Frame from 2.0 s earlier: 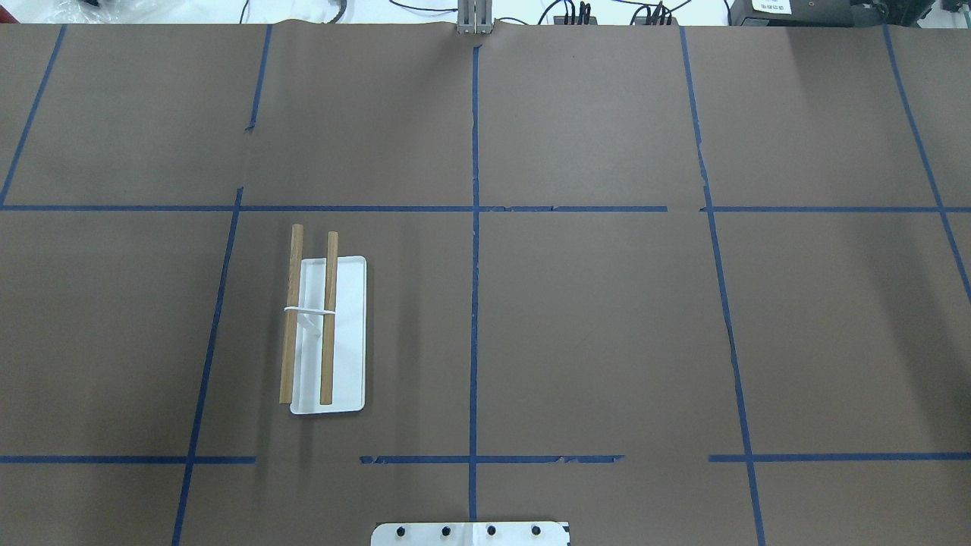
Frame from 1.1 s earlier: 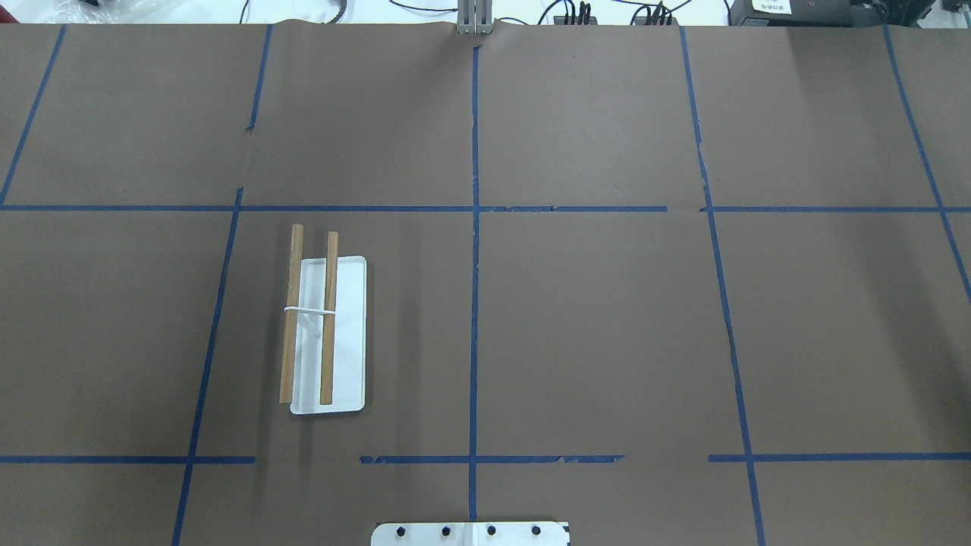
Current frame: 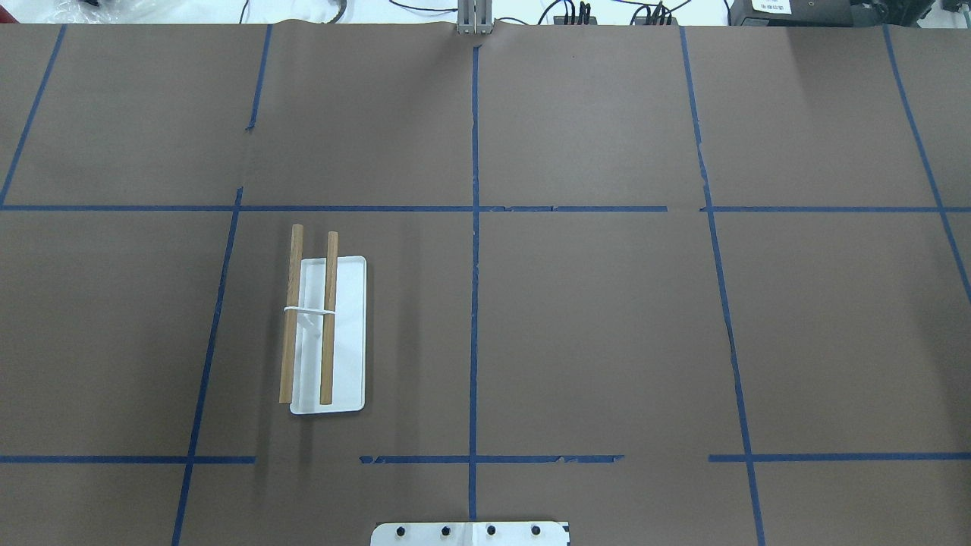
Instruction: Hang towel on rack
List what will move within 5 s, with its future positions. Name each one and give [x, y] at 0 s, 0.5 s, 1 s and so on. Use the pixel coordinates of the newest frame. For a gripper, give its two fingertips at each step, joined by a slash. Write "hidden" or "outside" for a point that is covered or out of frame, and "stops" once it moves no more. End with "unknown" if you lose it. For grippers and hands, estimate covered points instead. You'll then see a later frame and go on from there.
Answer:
purple towel: hidden hidden hidden hidden hidden hidden hidden hidden [737, 133] [592, 179] [511, 207]
robot's left gripper: outside outside outside outside outside outside outside outside outside/[4, 117] [98, 113]/[145, 105] [265, 143]/[302, 114]
robot's right gripper: outside outside outside outside outside outside outside outside [786, 71]/[787, 70] [585, 128]/[587, 128] [499, 174]/[500, 174]

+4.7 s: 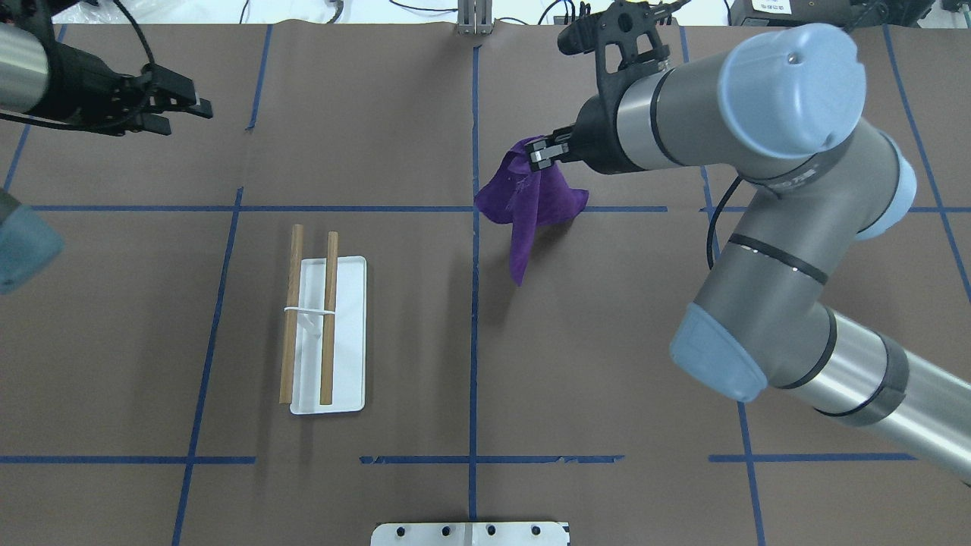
purple towel: [529, 199] [497, 213] [464, 228] [455, 231] [457, 240] [458, 254] [432, 277] [362, 279] [317, 272] [317, 272] [330, 275]
robot's left gripper: [172, 127]/[211, 112] [317, 158]/[352, 123] [387, 201]/[420, 163] [409, 224]/[440, 188] [426, 209]/[429, 206] [423, 208]/[424, 208] [379, 219]/[380, 218] [279, 253]/[280, 252] [206, 251]/[207, 251] [194, 249]/[205, 250] [95, 222]/[141, 234]
robot's right gripper: [537, 150]/[538, 149] [483, 185]/[484, 185] [461, 182]/[462, 181] [456, 174]/[457, 173] [456, 172]/[458, 171] [466, 182]/[481, 176] [536, 200]/[594, 176] [700, 187]/[756, 152] [820, 199]/[877, 163] [898, 206]/[962, 176] outside

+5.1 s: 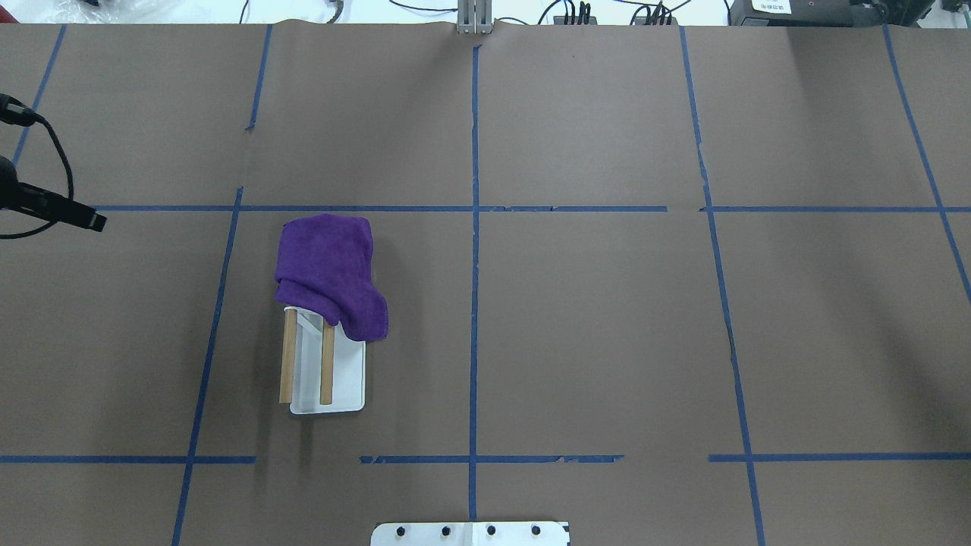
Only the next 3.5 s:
robot's left gripper: [47, 211]/[100, 227] outside outside outside outside outside outside outside

